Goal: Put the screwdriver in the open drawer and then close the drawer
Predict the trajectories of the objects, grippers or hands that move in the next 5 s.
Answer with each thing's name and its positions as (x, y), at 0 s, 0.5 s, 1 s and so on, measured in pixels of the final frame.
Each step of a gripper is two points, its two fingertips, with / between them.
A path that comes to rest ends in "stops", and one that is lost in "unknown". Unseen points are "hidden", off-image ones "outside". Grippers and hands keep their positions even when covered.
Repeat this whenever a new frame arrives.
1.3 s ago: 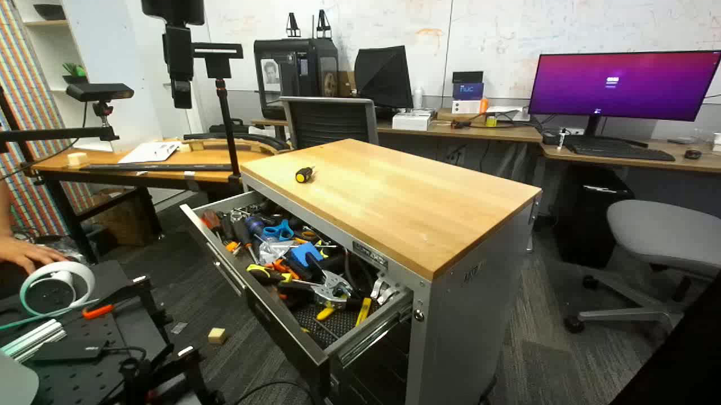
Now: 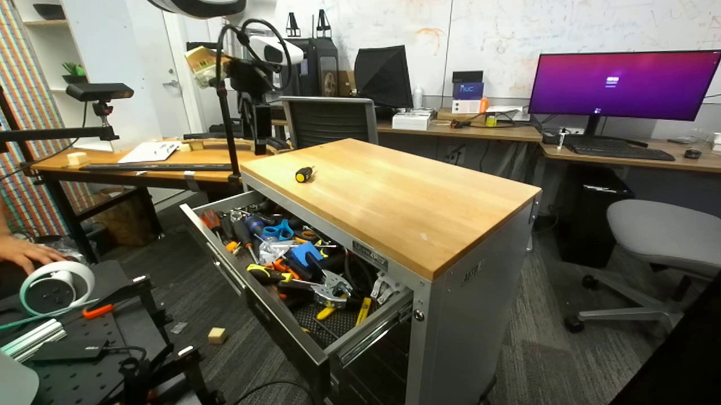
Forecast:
gripper: (261, 155)/(249, 139) (272, 163)/(256, 150) (288, 163)/(271, 156) (299, 159)/(282, 157) (299, 160)/(282, 159) (315, 176)/(299, 179) (311, 170)/(293, 171) (311, 167)/(294, 166) (313, 168)/(299, 162) (314, 170)/(306, 166) (313, 172)/(305, 169)

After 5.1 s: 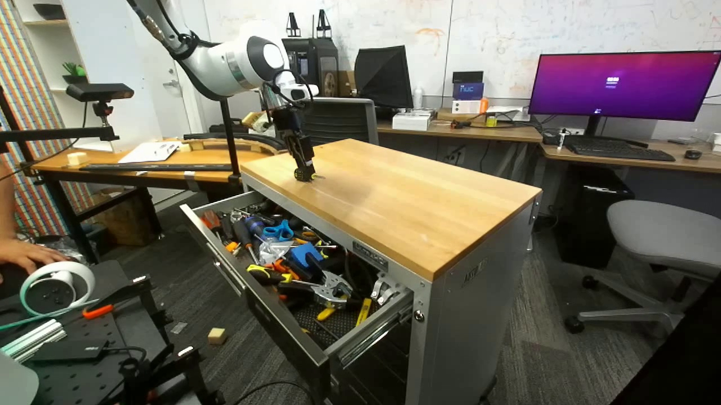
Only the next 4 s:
black and yellow screwdriver: (304, 174) (283, 186) (274, 214) (274, 218) hidden hidden hidden hidden hidden
metal tool drawer: (293, 272) (293, 272) (293, 272) (293, 272) (298, 271) (304, 268) (312, 264) (322, 258) (326, 256)
gripper: (312, 173)/(304, 170) (292, 183)/(284, 182) (276, 191)/(265, 191) (236, 224)/(225, 221) (212, 267)/(200, 261) (224, 273)/(221, 271) (257, 257)/(257, 257) (287, 238)/(287, 238) (299, 223)/(299, 223)

